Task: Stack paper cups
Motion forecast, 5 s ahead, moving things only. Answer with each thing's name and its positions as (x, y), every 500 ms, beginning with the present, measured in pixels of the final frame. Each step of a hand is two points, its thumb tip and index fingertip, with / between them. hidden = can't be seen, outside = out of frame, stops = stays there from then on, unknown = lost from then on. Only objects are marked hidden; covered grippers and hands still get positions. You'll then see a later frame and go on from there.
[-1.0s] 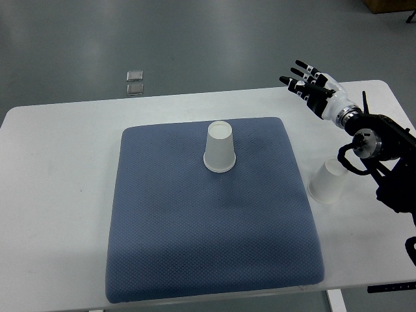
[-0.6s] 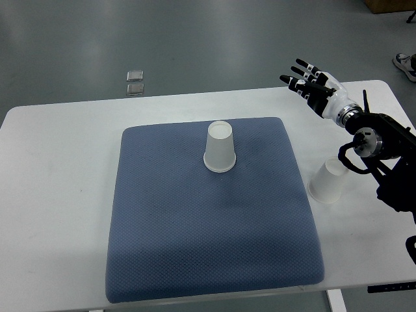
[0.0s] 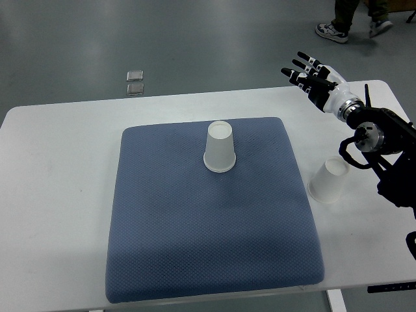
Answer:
white paper cup: (329, 180) (329, 180) (329, 180) (329, 180) (329, 180) (329, 180) (329, 180) (329, 178) (312, 139) (264, 98) (226, 104)
five-fingered robot hand: (282, 70)/(298, 53) (284, 64)/(301, 47) (285, 63)/(298, 45) (300, 97)/(298, 69) (315, 132)/(298, 93) (335, 169)/(305, 132) (344, 192)/(313, 165) (338, 180)/(319, 164) (321, 140)/(303, 124) (274, 99)/(254, 82) (237, 105)/(214, 90)

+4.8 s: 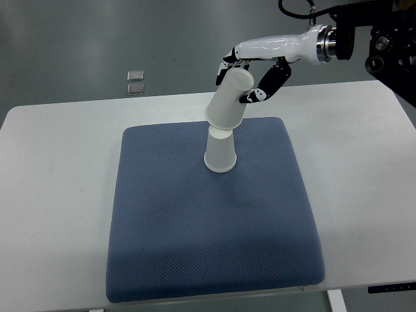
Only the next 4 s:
white paper cup: (229, 99) (222, 111) (218, 116) (220, 123) (221, 122) (223, 121) (225, 128) (223, 135) (220, 143)
five-fingered robot hand: (240, 100)/(217, 84) (232, 112)/(209, 99) (228, 117)/(205, 104) (227, 125)/(205, 112) (228, 123)/(205, 111) (229, 123)/(207, 110) (235, 125)/(217, 111) (255, 108)/(250, 88) (276, 91)/(283, 64)

